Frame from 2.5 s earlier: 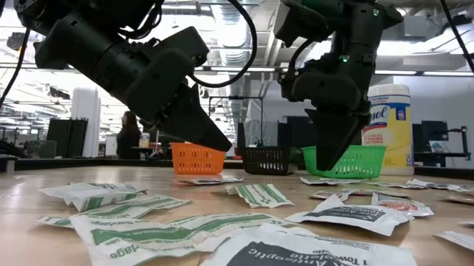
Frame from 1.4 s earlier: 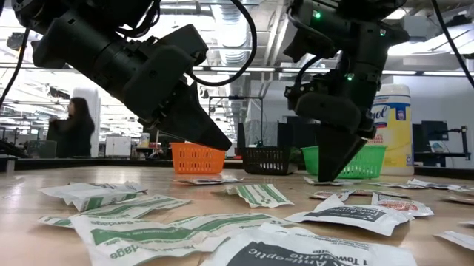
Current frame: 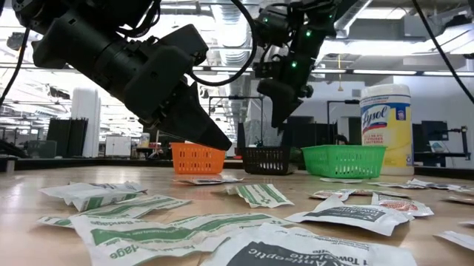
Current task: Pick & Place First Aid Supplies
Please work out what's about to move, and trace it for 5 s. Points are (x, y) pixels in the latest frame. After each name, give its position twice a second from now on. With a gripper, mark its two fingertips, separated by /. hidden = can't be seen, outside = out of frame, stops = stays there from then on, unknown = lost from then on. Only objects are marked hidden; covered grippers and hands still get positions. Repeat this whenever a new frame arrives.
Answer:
small white ointment packet: (219, 180) (219, 180) (220, 179) (222, 178) (224, 174) (226, 170) (211, 114) hidden hidden hidden hidden
robot's left gripper: (227, 149)/(230, 149) (227, 148)/(230, 148) (211, 132)/(215, 129) (206, 181)/(209, 183) (212, 171)/(212, 171) (213, 166)/(213, 166) (199, 111)/(199, 111) (185, 140)/(187, 141) (204, 128)/(205, 125) (185, 172)/(187, 172) (183, 177)/(185, 177)
robot's right gripper: (273, 127)/(274, 127) (266, 122)/(270, 121) (295, 88)/(298, 90) (305, 115)/(305, 119) (258, 123)/(262, 128) (240, 157)/(245, 162) (240, 140)/(244, 145) (239, 138)/(244, 144) (242, 142)/(247, 148) stops

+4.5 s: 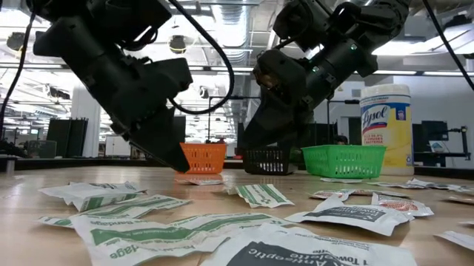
small white ointment packet: (199, 182) (199, 182) (202, 180) (208, 182) (209, 135) hidden hidden hidden hidden hidden hidden
antiseptic towelette packet: (90, 193) (90, 193) (90, 193) (90, 193) (90, 193) (90, 193) (90, 193) (90, 193) (112, 176) (148, 149) (176, 125)
robot's left gripper: (185, 172)/(187, 172) (183, 177)/(185, 177) (183, 177)/(185, 178) (181, 196)/(181, 196) (193, 143)/(193, 143) (189, 128)/(189, 128) (195, 141)/(199, 141) (149, 130)/(141, 125) (138, 193)/(129, 195) (145, 189)/(145, 189) (196, 125)/(196, 125)
robot's right gripper: (242, 142)/(247, 147) (242, 142)/(247, 147) (242, 142)/(247, 147) (242, 142)/(247, 147) (242, 142)/(247, 148) (241, 141)/(246, 147) (242, 141)/(246, 147) (242, 142)/(247, 147) (241, 141)/(246, 147) (241, 141)/(246, 146) (221, 116)/(226, 125)

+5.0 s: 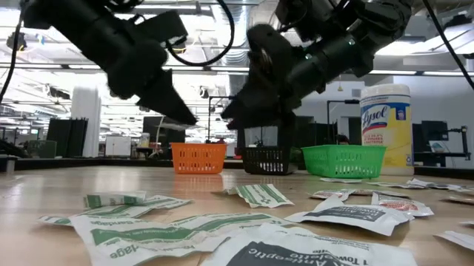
antiseptic towelette packet: (176, 125) (188, 122) (197, 127) (208, 133) (218, 140) (211, 131) (209, 128) (207, 125) (209, 127) (214, 132) (218, 137)
robot's left gripper: (196, 125)/(196, 125) (205, 114)/(205, 114) (212, 106)/(212, 106) (215, 105)/(215, 105) (210, 124)/(212, 120) (211, 124)/(211, 117) (219, 112)/(219, 112) (218, 112)/(218, 111) (217, 111)/(217, 110) (209, 108)/(209, 107) (207, 112)/(207, 106)
robot's right gripper: (221, 116)/(226, 125) (211, 122)/(216, 132) (206, 113)/(211, 123) (211, 122)/(211, 122) (227, 146)/(227, 146) (211, 115)/(211, 116) (214, 122)/(214, 122) (215, 125)/(215, 125) (217, 128)/(217, 128) (224, 140)/(224, 140) (223, 138)/(223, 138)

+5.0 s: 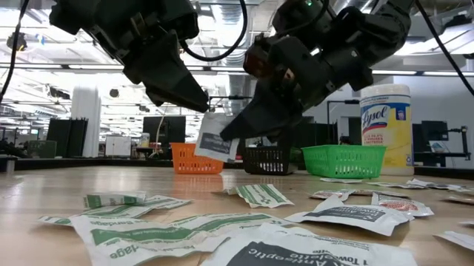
antiseptic towelette packet: (218, 137) (210, 125) (205, 117) (207, 122) (219, 133) (241, 139) (267, 140) hidden hidden hidden hidden
green and white bandage packet: (114, 199) (114, 199) (114, 199) (114, 199) (114, 199) (114, 199) (114, 199) (114, 199) (114, 199) (114, 199) (122, 192)
robot's left gripper: (207, 112)/(207, 106) (205, 137)/(204, 131) (211, 135)/(211, 133) (200, 140)/(200, 140) (180, 153)/(180, 152) (193, 144)/(193, 144) (198, 143)/(198, 142) (186, 145)/(186, 145) (137, 161)/(126, 155) (106, 122)/(69, 106) (114, 183)/(74, 183)
robot's right gripper: (223, 138)/(223, 138) (211, 115)/(211, 115) (211, 114)/(211, 114) (214, 125)/(214, 125) (225, 144)/(225, 144) (262, 115)/(262, 115) (270, 139)/(270, 140) (264, 122)/(266, 125) (252, 89)/(252, 94) (257, 86)/(256, 91) (256, 87)/(255, 93)

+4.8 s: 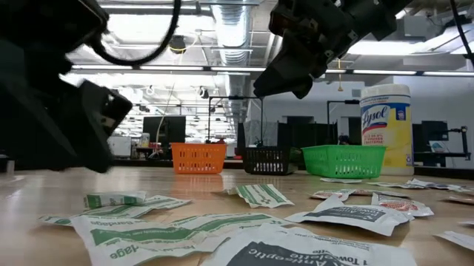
green and white bandage packet: (114, 199) (133, 181) (153, 163) (210, 40) (224, 58) (232, 56) (233, 53) (245, 62) (263, 91) (300, 140) hidden
robot's left gripper: (107, 169)/(67, 166) (117, 209)/(80, 215) (138, 151)/(137, 150) (205, 6)/(205, 6) (226, 33)/(226, 33) (228, 32)/(228, 32) (232, 26)/(232, 26) (231, 32)/(231, 32) (231, 35)/(231, 33) (226, 46)/(227, 43) (226, 46)/(227, 43)
robot's right gripper: (256, 87)/(255, 93) (256, 87)/(255, 93) (257, 88)/(256, 94) (249, 24)/(244, 32) (237, 26)/(236, 32) (238, 27)/(236, 36) (232, 38)/(232, 42) (243, 55)/(243, 55) (253, 80)/(253, 80) (311, 142)/(311, 142) (327, 120)/(327, 120)

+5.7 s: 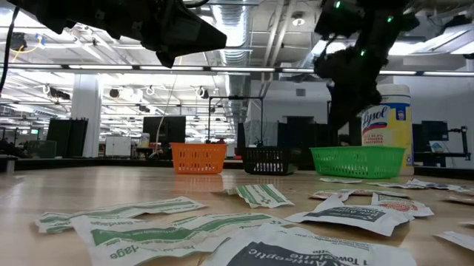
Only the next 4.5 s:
green and white bandage packet: (259, 195) (259, 195) (259, 196) (260, 198) (261, 199) (254, 197) (245, 193) (247, 173) (241, 115) (240, 115)
robot's left gripper: (226, 46)/(226, 43) (220, 42)/(218, 36) (213, 37)/(211, 31) (211, 42)/(210, 36) (211, 42)/(210, 36) (211, 42)/(210, 36) (211, 41)/(210, 36) (211, 43)/(209, 38) (214, 103)/(213, 94) (229, 125)/(232, 116)
robot's right gripper: (330, 129)/(334, 130) (293, 102)/(290, 109) (257, 173)/(250, 175) (272, 187)/(264, 186) (266, 185)/(265, 185) (258, 167)/(256, 168) (258, 207)/(251, 203) (255, 193)/(255, 193) (244, 117)/(244, 117) (241, 115)/(241, 115)

